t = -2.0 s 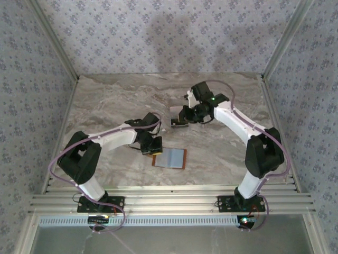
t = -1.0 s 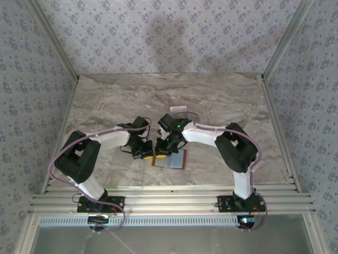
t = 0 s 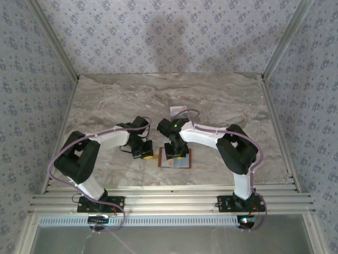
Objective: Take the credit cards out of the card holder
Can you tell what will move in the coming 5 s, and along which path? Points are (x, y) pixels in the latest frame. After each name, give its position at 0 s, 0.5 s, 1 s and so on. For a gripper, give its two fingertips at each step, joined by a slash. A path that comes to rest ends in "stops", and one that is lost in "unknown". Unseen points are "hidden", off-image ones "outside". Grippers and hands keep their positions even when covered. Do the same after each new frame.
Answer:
robot's left gripper: (143, 151)/(143, 151) (143, 150)/(144, 150) (147, 147)/(148, 147) (149, 144)/(149, 144) (150, 142)/(151, 142) (155, 146)/(156, 146) (153, 150)/(154, 150) stops
robot's right gripper: (171, 159)/(178, 159) (177, 157)/(186, 156) (187, 159)/(194, 158) (192, 160)/(200, 160) (189, 161)/(195, 161) (184, 159)/(189, 159) (183, 154)/(189, 154) (171, 152)/(174, 152) (170, 155)/(172, 156) (169, 157)/(171, 157) (169, 157)/(170, 158)

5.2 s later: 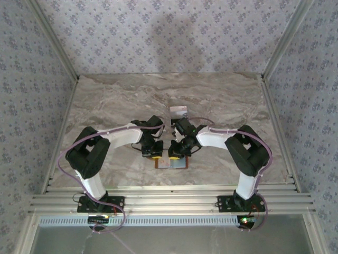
pale pink credit card: (164, 159) (164, 159) (166, 158) (169, 157) (168, 157) (170, 158) (175, 157) (178, 151) (183, 143) (186, 132) (186, 122)
robot's left gripper: (152, 150)/(152, 150) (152, 150)/(152, 150) (151, 150)/(152, 150) (151, 150)/(152, 150) (151, 150)/(152, 150) (151, 150)/(152, 150) (151, 150)/(151, 150) (151, 149)/(152, 149) (151, 144)/(152, 144) (147, 142)/(148, 141) (143, 143)/(145, 142)
robot's right gripper: (169, 158)/(170, 158) (168, 158)/(169, 159) (169, 158)/(169, 158) (174, 156)/(174, 156) (170, 155)/(172, 155) (171, 156)/(171, 156) (176, 155)/(176, 155) (179, 149)/(179, 149) (183, 141)/(183, 141) (188, 132)/(188, 132) (192, 125)/(192, 124)

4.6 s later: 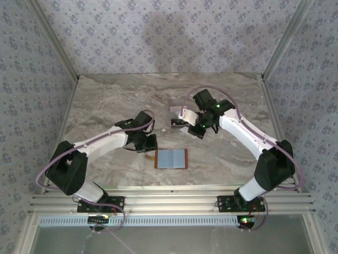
pale pink credit card: (186, 130) (186, 120) (182, 113) (179, 110) stops
robot's left gripper: (146, 142)/(147, 142) (142, 143)/(143, 143) (137, 144)/(139, 143) (135, 145)/(137, 144) (133, 146)/(135, 145) (132, 146)/(134, 145) (132, 146)/(134, 145) (131, 147)/(134, 146) (113, 137)/(130, 130) (82, 129)/(99, 120) (77, 132)/(93, 122)
robot's right gripper: (190, 132)/(190, 132) (191, 122)/(191, 121) (184, 108)/(184, 108) (180, 106)/(180, 105) (179, 108)/(179, 107) (178, 108)/(178, 105) (179, 102)/(178, 98) (184, 105)/(187, 97) (203, 123)/(217, 111) (224, 129)/(242, 127) (223, 124)/(240, 123)

